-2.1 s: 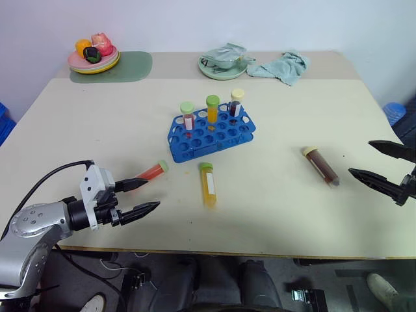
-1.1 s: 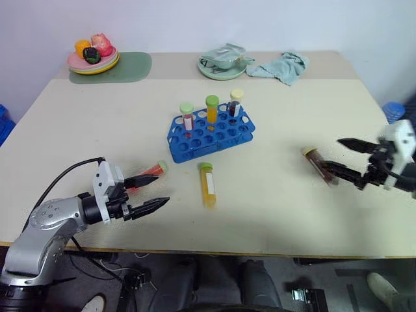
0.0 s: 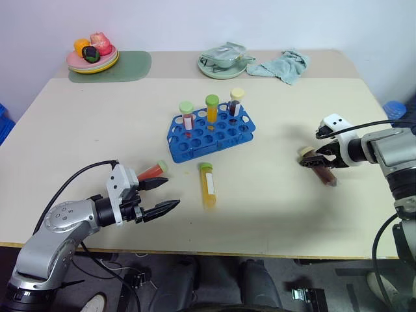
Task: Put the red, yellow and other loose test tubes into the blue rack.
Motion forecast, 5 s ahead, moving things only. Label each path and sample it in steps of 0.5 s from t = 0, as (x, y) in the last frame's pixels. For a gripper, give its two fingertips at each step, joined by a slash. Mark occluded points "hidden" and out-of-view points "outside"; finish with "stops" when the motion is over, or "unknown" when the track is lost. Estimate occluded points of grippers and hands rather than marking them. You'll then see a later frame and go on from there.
dark brown test tube with cream cap: (319, 166) (315, 162) (255, 91) (247, 104) (241, 108) (239, 109) (236, 110) (234, 110) (234, 110) (231, 115) (227, 122)
yellow test tube with green cap: (208, 186) (206, 186) (205, 186) (199, 187) (199, 187) (198, 187) (196, 187) stops
red test tube with light green cap: (146, 176) (144, 176) (142, 177) (137, 179) (137, 180) (136, 180) (134, 181) stops
left gripper: (168, 179)/(181, 201) (170, 180)/(182, 201) (168, 167)/(182, 185) (156, 154)/(173, 169) (152, 156)/(171, 170) (150, 157)/(170, 170) (151, 157)/(171, 171) (152, 157)/(172, 171) (154, 157)/(173, 171) (155, 157)/(174, 171) (158, 158)/(176, 173)
right gripper: (299, 163)/(316, 151) (300, 158)/(310, 149) (247, 77)/(262, 75) (244, 89)/(258, 92) (238, 92)/(252, 95) (236, 93)/(250, 96) (227, 99)/(247, 98) (220, 103)/(245, 100) (219, 105)/(245, 102) (212, 109)/(238, 104) (221, 105)/(246, 97)

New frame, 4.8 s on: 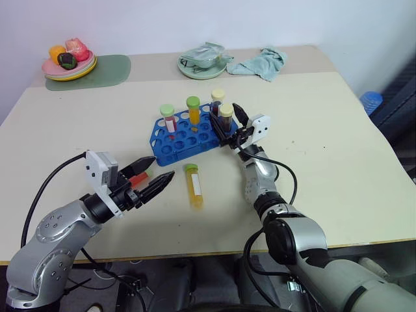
dark brown test tube with cream cap: (226, 122) (228, 122) (239, 122) stops
yellow test tube with green cap: (194, 187) (195, 187) (202, 186) (205, 186) (209, 185) (209, 185) (208, 184) (209, 174) (196, 141) (187, 116) (201, 119)
red test tube with light green cap: (132, 181) (133, 181) (140, 178) (143, 176) (143, 176) hidden hidden hidden (143, 176) stops
left gripper: (157, 157)/(175, 172) (161, 159)/(178, 174) (169, 152)/(187, 163) (196, 158)/(204, 163) (207, 160)/(219, 165) (205, 166)/(220, 170) (204, 169)/(215, 170) (206, 158)/(216, 160) (198, 120)/(205, 125) (181, 96)/(196, 103) (196, 102)/(210, 109)
right gripper: (209, 111)/(233, 103) (237, 97)/(266, 88) (257, 148)/(279, 127) (272, 175)/(285, 146) (275, 184)/(284, 151) (274, 181)/(283, 147) (272, 178)/(282, 144) (272, 174)/(284, 142) (284, 171)/(301, 143) (285, 163)/(305, 137) (289, 162)/(311, 136)

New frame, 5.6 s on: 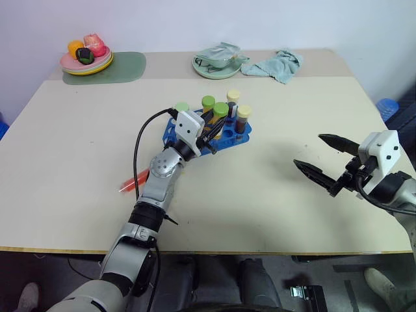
yellow test tube with green cap: (218, 122) (219, 127) (216, 132) (217, 132) (217, 132) (213, 131) (212, 131) (214, 131) (212, 131) (214, 131) (218, 131)
red test tube with light green cap: (142, 177) (142, 177) (142, 177) (142, 177) (142, 177) (138, 178) (138, 179) (139, 177) (148, 171) (166, 133) (187, 133)
left gripper: (214, 110)/(227, 116) (214, 111)/(229, 120) (209, 109)/(231, 123) (180, 125)/(201, 143) (146, 146)/(161, 167) (142, 153)/(154, 175) (142, 163)/(151, 181) (143, 167)/(150, 179) (150, 161)/(158, 173) (163, 121)/(177, 131) (180, 124)/(195, 129)
right gripper: (293, 160)/(318, 135) (295, 164)/(319, 139) (298, 166)/(322, 138) (286, 162)/(308, 135) (272, 160)/(291, 134) (273, 165)/(293, 139) (274, 165)/(294, 140) (272, 165)/(292, 139) (270, 163)/(289, 137) (268, 156)/(284, 129) (270, 155)/(286, 128)

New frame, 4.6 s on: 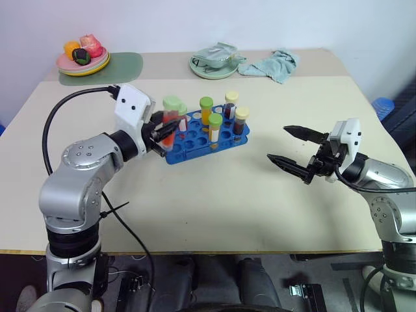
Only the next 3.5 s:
red test tube with light green cap: (170, 123) (188, 132) (196, 129) (192, 130) (193, 133) (196, 139) (196, 144) (194, 144)
left gripper: (166, 112)/(181, 120) (182, 123)/(197, 129) (190, 120)/(205, 127) (186, 122)/(201, 128) (187, 126)/(202, 131) (190, 132)/(204, 138) (184, 135)/(204, 147) (172, 137)/(194, 156)
right gripper: (267, 155)/(283, 127) (273, 157)/(289, 130) (287, 165)/(306, 139) (286, 165)/(306, 139) (286, 165)/(305, 139) (285, 165)/(305, 139) (285, 167)/(304, 141) (283, 171)/(303, 146)

